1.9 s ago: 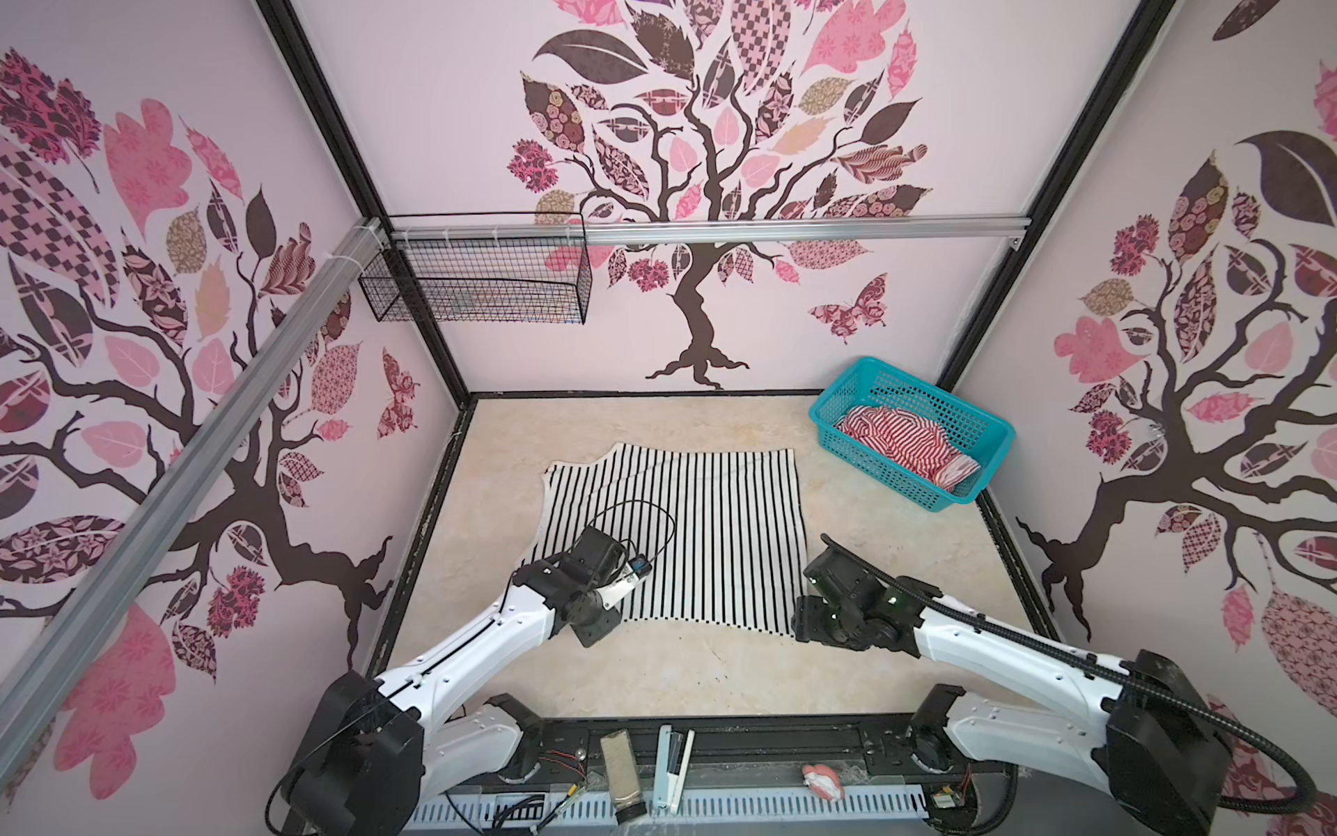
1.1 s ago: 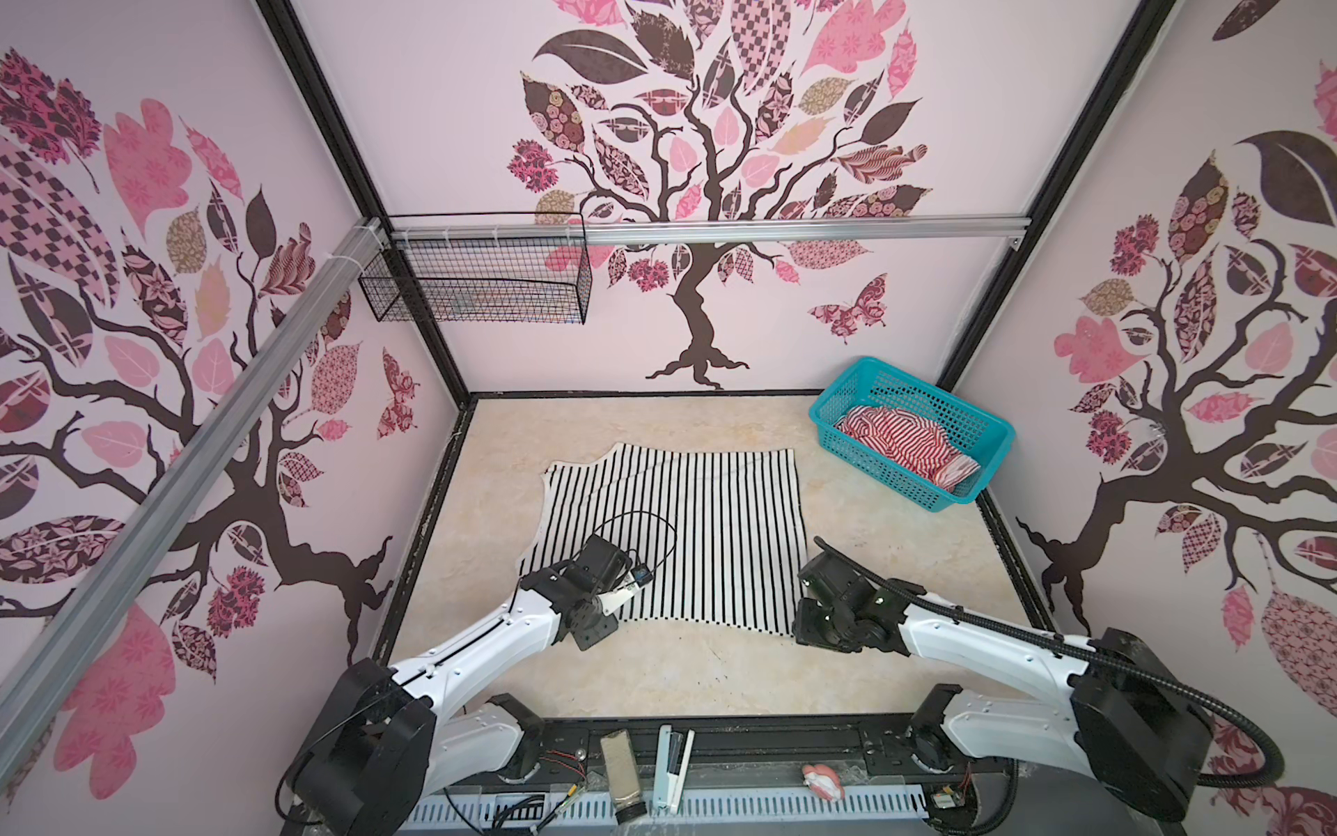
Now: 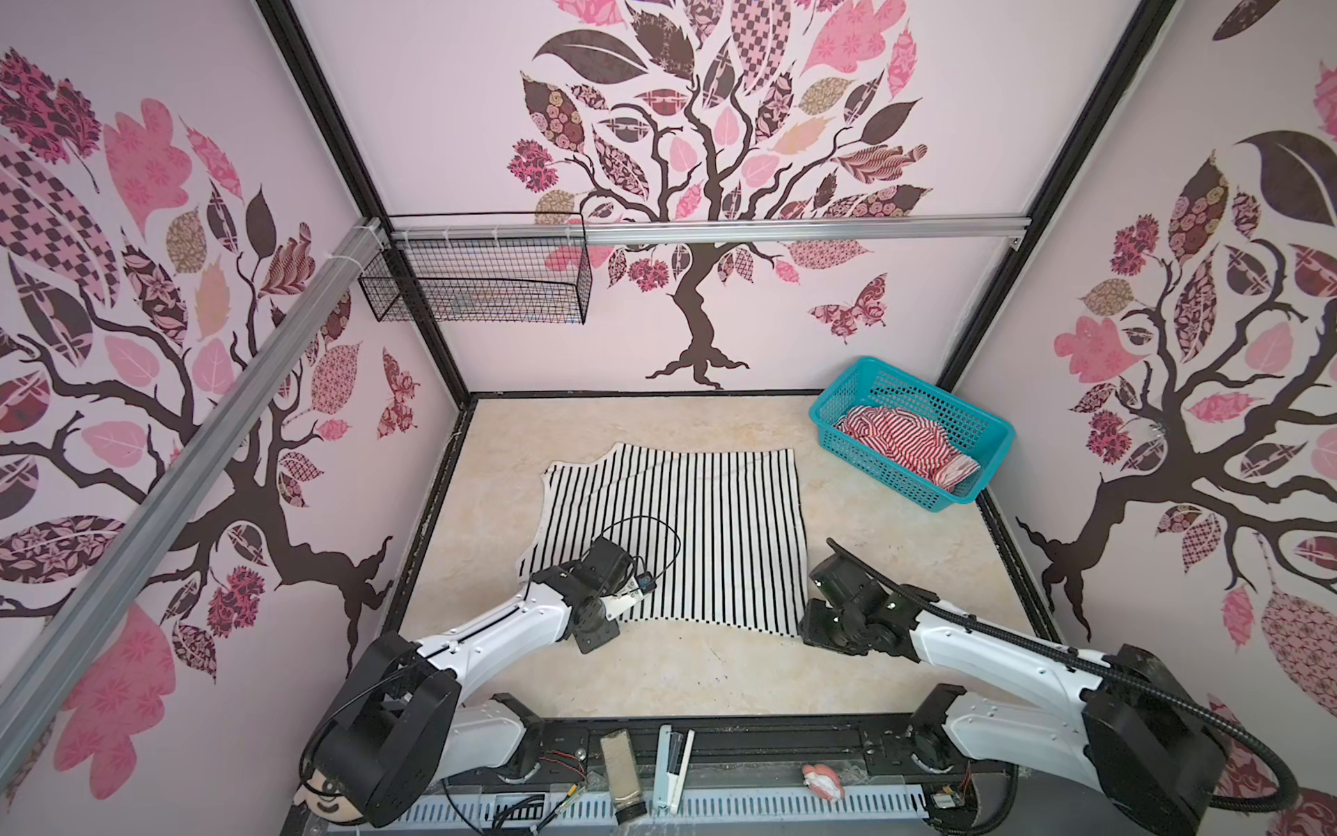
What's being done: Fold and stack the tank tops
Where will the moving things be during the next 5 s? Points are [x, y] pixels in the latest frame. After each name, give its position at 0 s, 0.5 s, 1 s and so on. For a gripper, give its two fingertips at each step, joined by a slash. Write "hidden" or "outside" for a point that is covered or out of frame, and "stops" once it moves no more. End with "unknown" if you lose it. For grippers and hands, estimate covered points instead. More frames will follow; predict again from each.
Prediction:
left gripper: [608, 627]/[621, 617] [612, 623]/[616, 619] [610, 627]/[614, 622] [608, 630]/[612, 626] [609, 631]/[613, 627] [610, 632]/[614, 628] [610, 642]/[614, 637] [611, 636]/[616, 631] [606, 604]/[610, 600] [619, 573]/[623, 568] [624, 561]/[628, 557]
right gripper: [800, 640]/[800, 629] [792, 631]/[792, 625] [797, 634]/[797, 628] [801, 637]/[801, 631] [802, 637]/[802, 631] [802, 637]/[802, 631] [806, 637]/[806, 631] [809, 618]/[809, 612] [806, 581]/[806, 575] [800, 561]/[800, 555] [795, 553]/[795, 547]

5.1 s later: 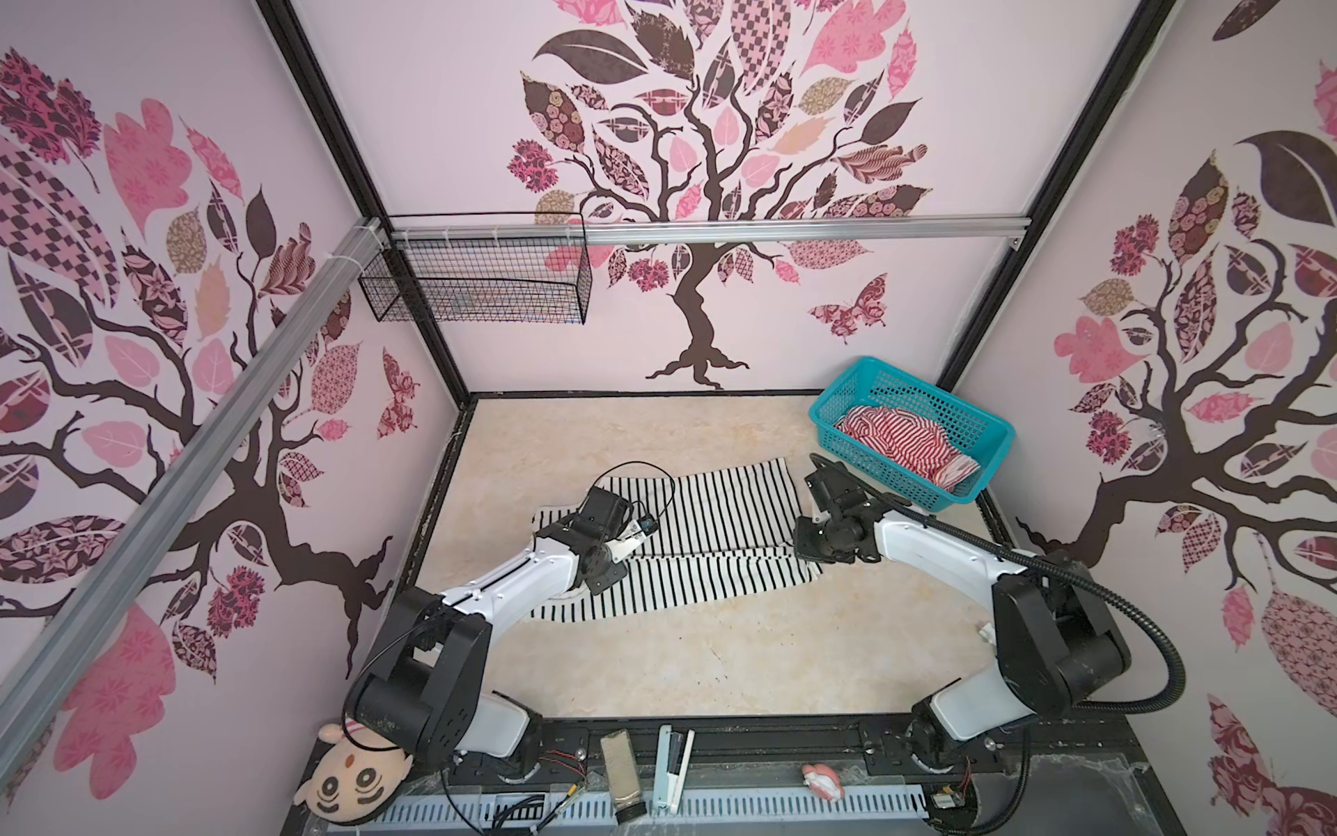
black and white striped tank top: [677, 541] [677, 541] [677, 541] [677, 541] [677, 541] [677, 541] [677, 541] [676, 539] [675, 544] [681, 560] [689, 568]
left gripper: [625, 560]/[629, 556] [607, 572]/[615, 564] [588, 597]/[598, 587] [574, 617]/[584, 607] [567, 608]/[579, 598] [567, 609]/[579, 600] [571, 618]/[580, 610] [573, 614]/[578, 610] [566, 616]/[571, 612] [552, 624]/[561, 618] [567, 586]/[579, 574]
right gripper: [794, 552]/[794, 545] [791, 552]/[791, 541] [785, 547]/[785, 534] [781, 541]/[782, 529] [787, 556]/[788, 542] [794, 576]/[794, 562] [801, 583]/[801, 572] [799, 577]/[799, 571] [790, 589]/[790, 583] [788, 624]/[788, 616] [793, 600]/[794, 588]

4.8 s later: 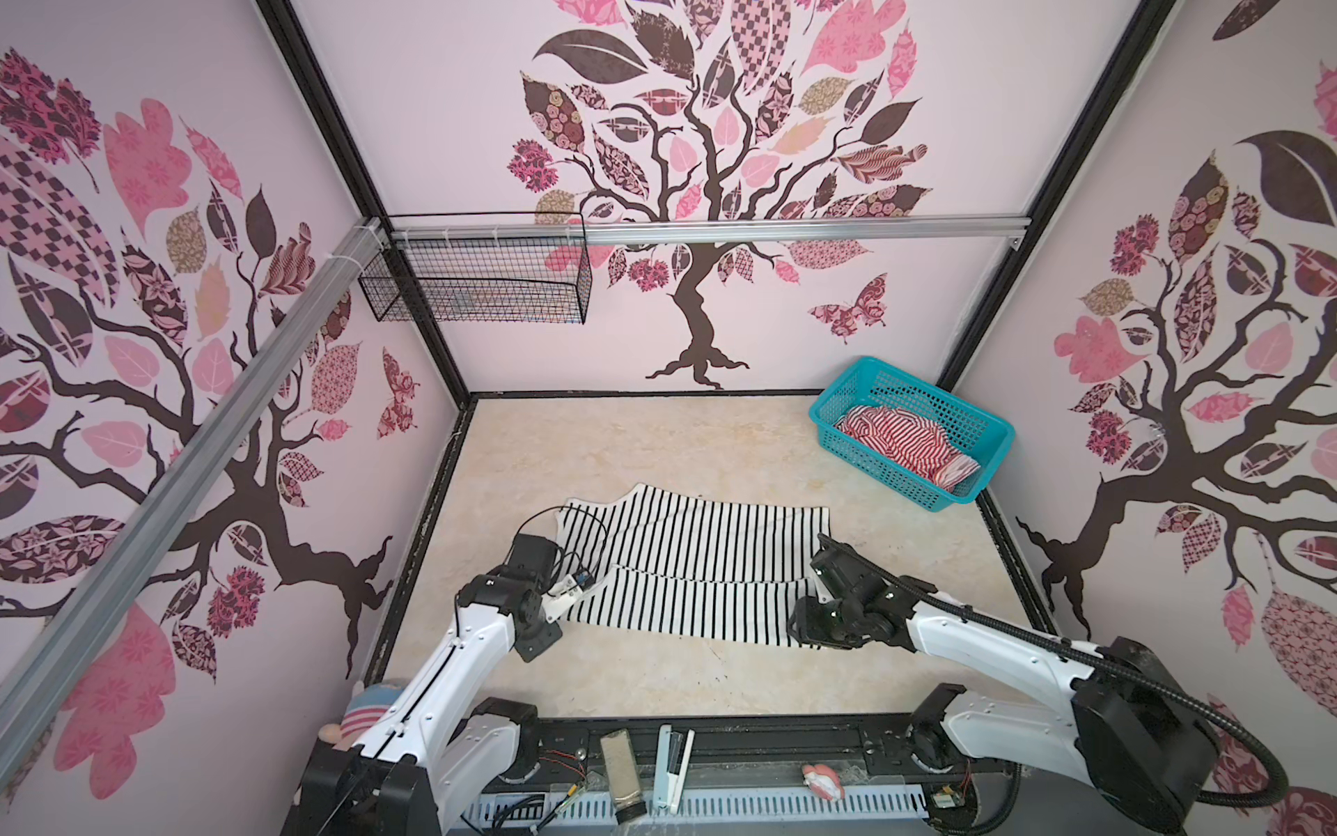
left gripper: [547, 633]/[560, 623] [595, 514]/[608, 502] [633, 495]/[648, 485] [636, 495]/[650, 485] [641, 492]/[650, 485] [645, 488]/[650, 483] [642, 483]/[646, 479] [634, 501]/[638, 497] [628, 524]/[633, 520] [627, 534]/[631, 530] [625, 544]/[629, 540]
right gripper: [792, 635]/[792, 625] [796, 548]/[798, 533] [819, 520]/[821, 506] [814, 518]/[816, 506] [813, 515]/[813, 506] [811, 509]/[811, 502] [816, 511]/[816, 505] [822, 523]/[822, 517] [825, 539]/[825, 533] [822, 527]/[822, 521] [819, 516]/[819, 509]

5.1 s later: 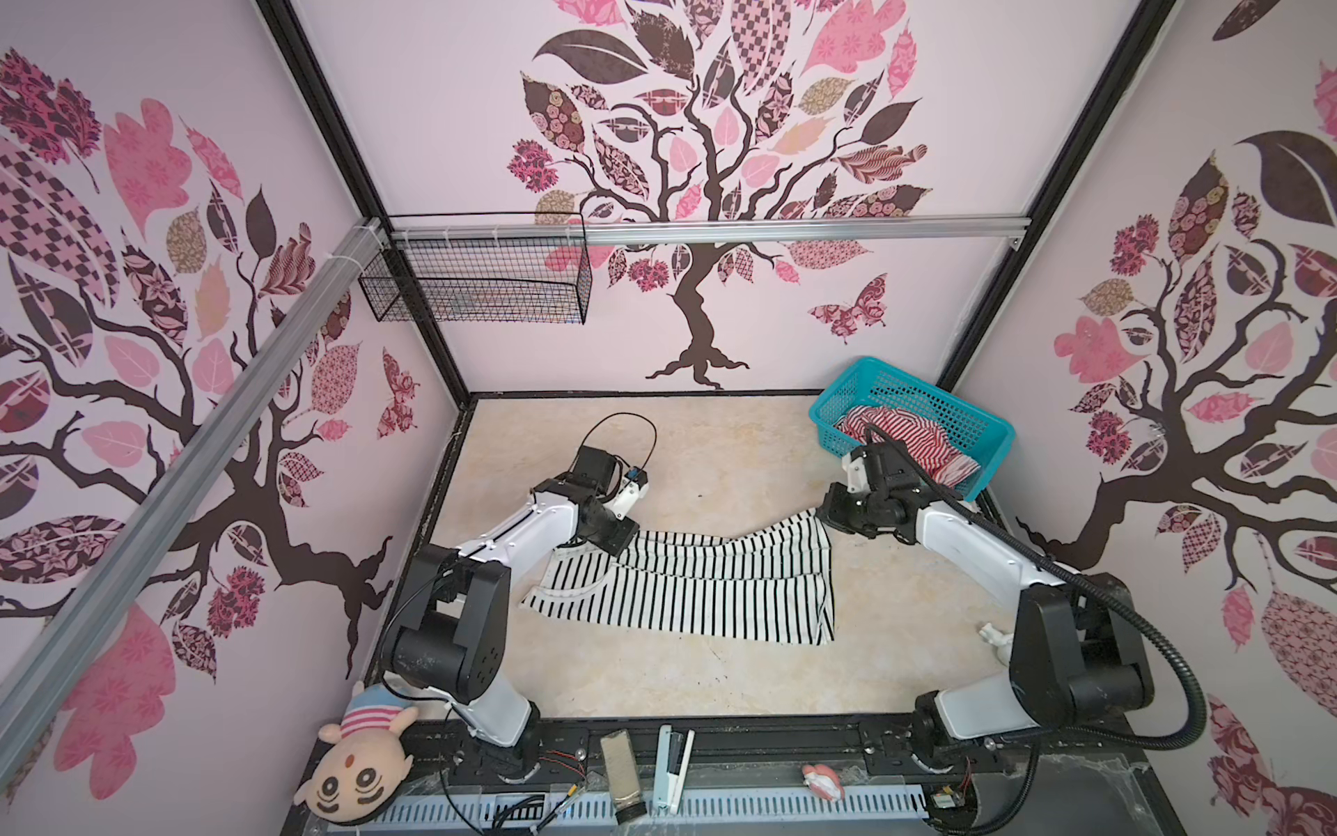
black and white striped tank top: [687, 581] [683, 559] [682, 551] [683, 551] [684, 558] [683, 567] [676, 573] stops
left gripper: [625, 545]/[629, 541] [623, 499]/[627, 495] [623, 488]/[627, 484] [620, 499]/[624, 494] [619, 523]/[623, 519] [619, 556]/[623, 552] [616, 566]/[621, 561] [616, 559]/[622, 553] [606, 566]/[615, 558] [590, 569]/[603, 558] [573, 561]/[587, 549]
right gripper: [819, 514]/[819, 508] [814, 498]/[814, 491] [811, 485]/[811, 479] [811, 480]/[811, 474] [816, 498]/[816, 492] [818, 516]/[819, 508] [812, 530]/[815, 519] [779, 505]/[783, 492] [779, 529]/[783, 517] [783, 553]/[787, 541] [782, 558]/[785, 545]

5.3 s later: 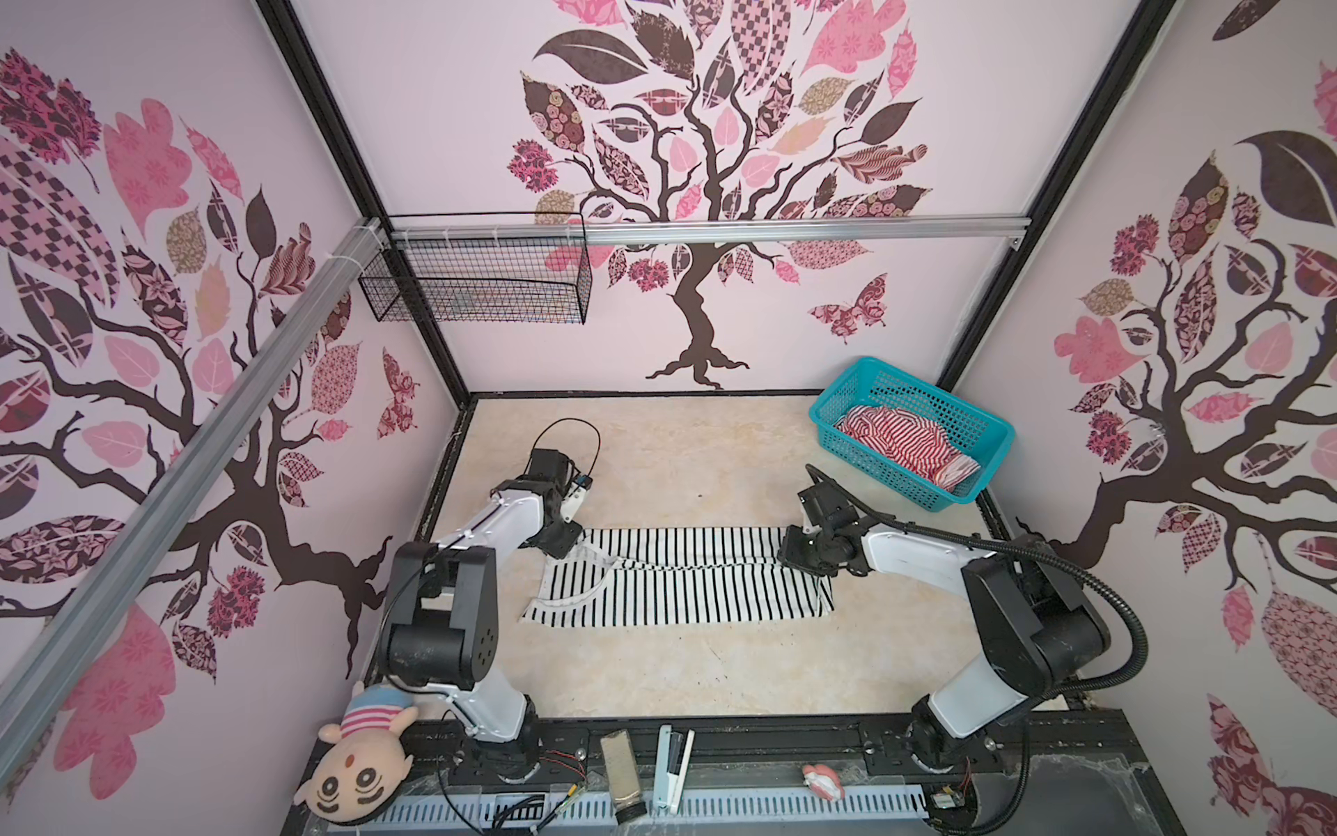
left gripper: [562, 556]/[577, 543] [555, 558]/[570, 546] [546, 559]/[561, 547] [538, 563]/[553, 551] [554, 549]/[568, 537] [605, 582]/[618, 571] [618, 575]/[625, 568] [645, 499]/[651, 492] [646, 483]/[652, 477] [634, 521]/[644, 511] [625, 554]/[637, 541]
right gripper: [781, 560]/[783, 548] [781, 560]/[783, 548] [782, 560]/[784, 548] [783, 562]/[785, 549] [788, 559]/[791, 546] [786, 555]/[788, 544] [792, 571]/[793, 563] [770, 620]/[770, 614] [700, 654]/[700, 646] stops

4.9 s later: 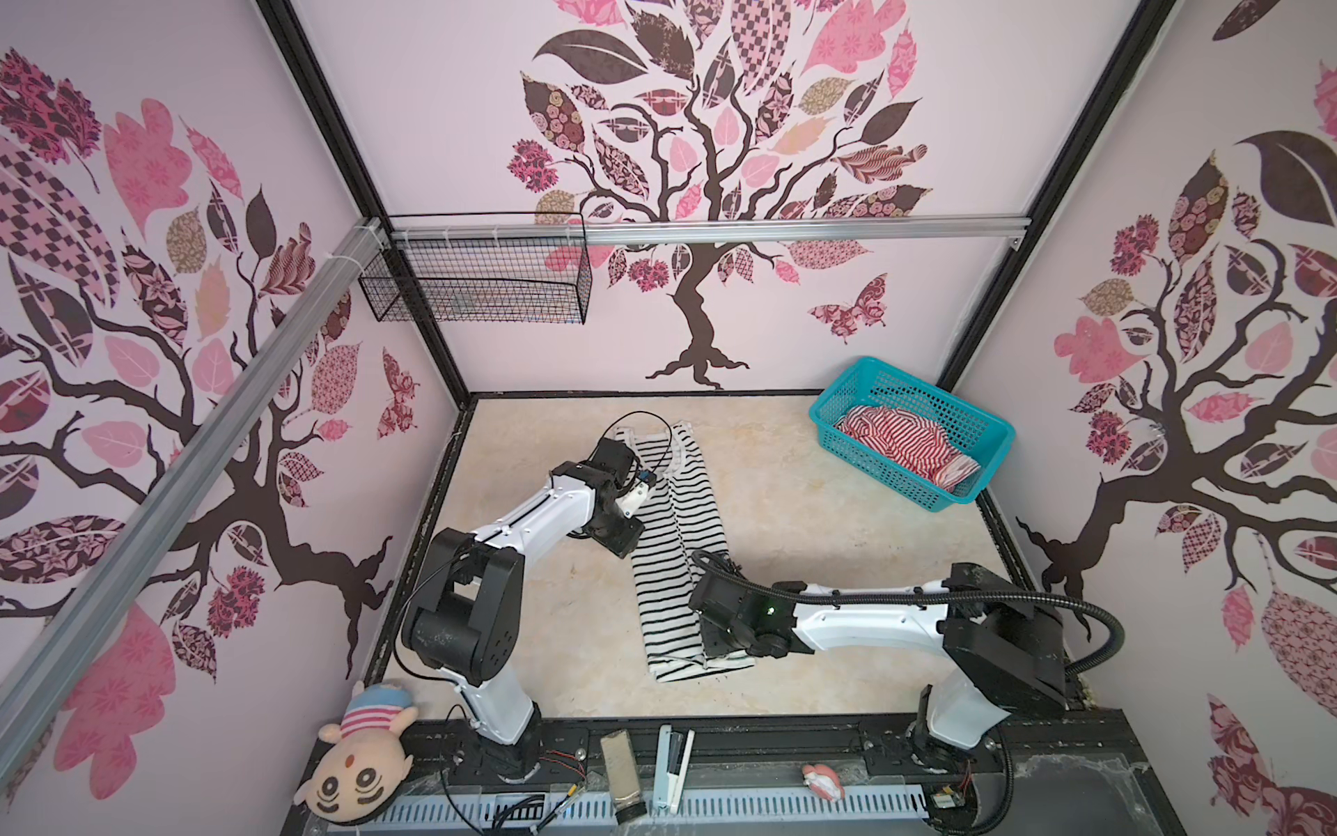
left gripper: [625, 552]/[637, 539] [625, 562]/[637, 550] [625, 545]/[637, 533] [618, 600]/[631, 587] [631, 651]/[645, 639] [634, 674]/[647, 665] [636, 678]/[645, 673] [639, 676]/[646, 672] [644, 671]/[651, 667] [660, 667]/[666, 662] [671, 665]/[677, 660]
right gripper: [704, 652]/[704, 644] [702, 652]/[702, 644] [694, 663]/[694, 654] [719, 669]/[719, 654] [719, 678]/[719, 664] [718, 678]/[718, 668] [719, 669]/[719, 663] [718, 657]/[718, 650] [723, 650]/[723, 644] [740, 649]/[740, 643] [754, 650]/[754, 644]

